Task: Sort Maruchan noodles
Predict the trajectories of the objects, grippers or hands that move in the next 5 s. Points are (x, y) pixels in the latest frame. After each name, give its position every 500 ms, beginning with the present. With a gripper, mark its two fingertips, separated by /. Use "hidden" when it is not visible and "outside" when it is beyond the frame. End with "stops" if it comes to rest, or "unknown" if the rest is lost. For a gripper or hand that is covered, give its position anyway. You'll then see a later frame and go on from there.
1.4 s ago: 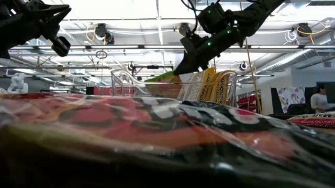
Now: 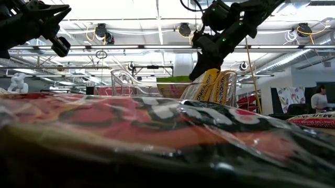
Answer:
green and pink ramen packet: (175, 90) (175, 92) (175, 95) (175, 97) hidden hidden hidden hidden hidden hidden hidden
robot's right gripper: (189, 79)/(189, 79) (195, 84)/(195, 84) (193, 82)/(193, 82) (192, 66)/(193, 68) (211, 50)/(212, 53) (268, 66)/(266, 69) (323, 66)/(317, 69) outside/(328, 71) (332, 73)/(322, 76) (276, 66)/(270, 68) (211, 53)/(210, 53)

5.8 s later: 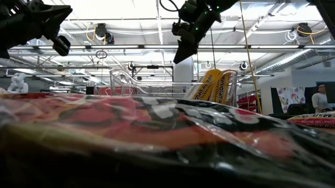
robot's right gripper: (174, 63)/(175, 64) (176, 75)/(178, 77) (178, 82)/(180, 85) (177, 82)/(178, 85) (196, 77)/(197, 79) (240, 42)/(240, 45) (308, 51)/(305, 56) outside outside outside outside

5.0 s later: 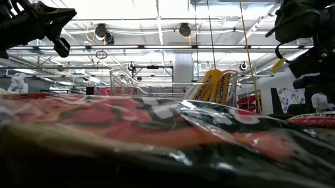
lime chili shrimp ramen packet: (316, 120) (315, 119) (312, 118) (310, 119) (308, 116) (301, 112) (295, 118) stops
robot's right gripper: outside outside outside outside (331, 111)/(331, 111) (299, 92)/(299, 92) (274, 74)/(274, 74) (280, 77)/(280, 77) (269, 81)/(267, 83) (291, 104)/(286, 105) (292, 106)/(287, 107)

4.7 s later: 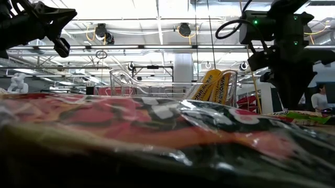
lime chili shrimp ramen packet: (295, 118) (295, 118) (295, 118) (293, 118) (293, 118) (292, 118) (288, 114) (285, 109) (274, 102) (256, 92) (236, 82)
robot's right gripper: (292, 106)/(286, 107) (294, 110)/(289, 110) (297, 120)/(292, 119) (284, 115)/(279, 112) (286, 117)/(281, 115) (289, 123)/(286, 121) (287, 116)/(287, 116) (282, 94)/(282, 94) (267, 90)/(267, 90) (244, 69)/(244, 69) (228, 58)/(228, 58)

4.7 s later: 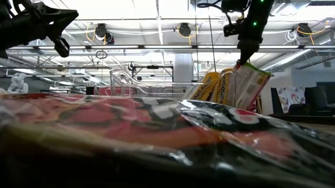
lime chili shrimp ramen packet: (248, 87) (228, 78) (207, 70) (191, 71) (182, 84) (180, 87) (180, 86) (178, 91) (175, 92) (174, 92) (173, 95)
robot's right gripper: (239, 64)/(239, 64) (222, 55)/(222, 55) (207, 44)/(207, 44) (188, 54)/(188, 54) (183, 68)/(183, 68) (181, 70)/(181, 70) (178, 70)/(178, 70) (177, 73)/(177, 73) (175, 77)/(175, 77) (172, 87)/(172, 87) (170, 87)/(170, 87)

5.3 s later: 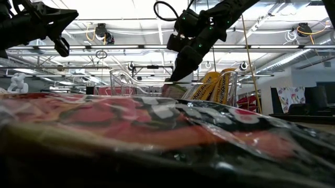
lime chili shrimp ramen packet: (173, 96) (173, 97) (169, 101) stops
robot's left gripper: (79, 14)/(78, 12) (79, 14)/(78, 12) (79, 14)/(78, 12) (77, 11)/(76, 9) (71, 6)/(69, 4) outside outside outside (39, 25)/(39, 23) (47, 38)/(47, 36) (56, 53)/(55, 52)
robot's right gripper: (168, 85)/(168, 85) (167, 84)/(167, 84) (167, 83)/(167, 83) (176, 30)/(177, 31) (191, 5)/(191, 8) (187, 0)/(187, 5) (185, 4)/(184, 8) stops

